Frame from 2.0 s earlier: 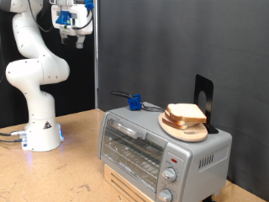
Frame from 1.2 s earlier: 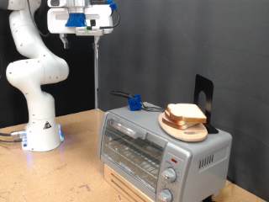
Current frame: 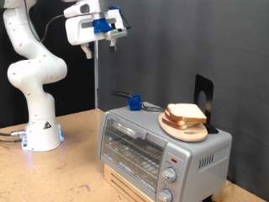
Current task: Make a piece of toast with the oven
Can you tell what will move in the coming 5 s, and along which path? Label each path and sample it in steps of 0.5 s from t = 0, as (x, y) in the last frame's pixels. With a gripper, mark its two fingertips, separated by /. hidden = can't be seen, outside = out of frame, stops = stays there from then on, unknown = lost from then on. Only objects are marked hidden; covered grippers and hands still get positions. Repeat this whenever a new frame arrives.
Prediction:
gripper: (92, 58)/(112, 52) (98, 60)/(119, 51) (105, 69)/(124, 57) (101, 93)/(120, 80) (100, 101)/(119, 88) (96, 106)/(116, 93) (95, 126)/(115, 114) (94, 135)/(113, 122) (85, 139)/(106, 127) (87, 139)/(107, 126) (98, 126)/(116, 113)

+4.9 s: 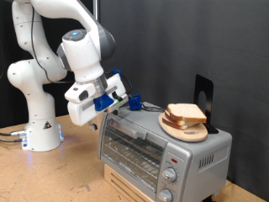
glass oven door with handle: (131, 152) (131, 152) (131, 153) (130, 153) (126, 156) (118, 163) (111, 175) (105, 185) (103, 190) (103, 190) (104, 187)
gripper: (96, 129)/(115, 116) (99, 125)/(119, 112) (92, 134)/(113, 123) (90, 138)/(111, 127) (77, 141)/(99, 131) (61, 148)/(84, 141) (44, 165)/(69, 159) (35, 181)/(62, 177) (34, 198)/(61, 193) (36, 199)/(62, 192) (35, 189)/(61, 182)

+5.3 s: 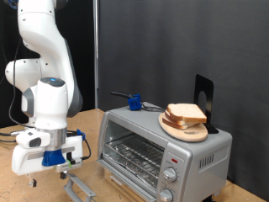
glass oven door with handle: (105, 186) (105, 186) (104, 186) (103, 190) stops
gripper: (36, 186)/(62, 179) (36, 184)/(62, 179) (35, 185)/(62, 179) (22, 187)/(50, 181) outside/(27, 183) (16, 178)/(44, 167) (39, 151)/(62, 134) (49, 132)/(71, 114) (77, 112)/(92, 91) (100, 87)/(108, 73) (101, 83)/(105, 69)

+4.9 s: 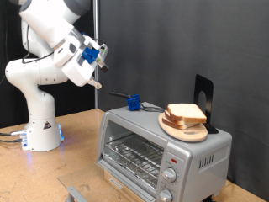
gripper: (101, 85)/(106, 72) (106, 70)/(107, 57) (115, 70)/(117, 60) (121, 69)/(122, 60) (124, 76)/(126, 68) (124, 86)/(127, 78) (125, 95)/(127, 87) (129, 99)/(131, 91) (131, 104)/(133, 96) (133, 106)/(134, 97) (133, 107)/(134, 98)

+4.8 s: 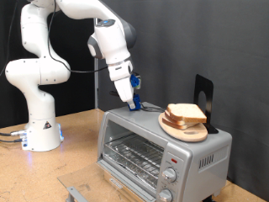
spatula with blue grip block: (136, 102) (136, 101) (137, 101) (136, 90) (134, 82) (119, 81) (103, 85) (99, 92) (106, 94) (116, 94) (123, 96)
gripper: (133, 107)/(134, 98) (134, 106)/(134, 100) (134, 105)/(134, 100) (133, 94)/(134, 89) (131, 88)/(132, 83) (114, 85)/(116, 79) (93, 88)/(97, 82) (89, 98)/(93, 91) (92, 100)/(97, 93) (108, 95)/(113, 89) (117, 100)/(121, 93)

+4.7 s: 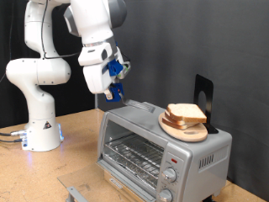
spatula with blue grip block: (120, 94) (125, 97) (131, 99) (136, 102) (139, 102) (143, 103) (149, 104) (154, 104) (157, 105) (163, 107) (165, 109)
slice of white bread: (187, 113) (187, 112) (187, 112) (188, 112) (188, 112) (189, 112) (190, 113) (190, 113) (190, 114) (192, 117) (194, 118)
gripper: (111, 97)/(116, 91) (119, 100)/(124, 94) (123, 102)/(128, 95) (128, 104)/(132, 98) (130, 105)/(134, 98) (133, 105)/(137, 98) (140, 106)/(145, 99) (145, 108)/(148, 101) (150, 108)/(152, 101) (155, 111)/(158, 104) (158, 113)/(160, 106)

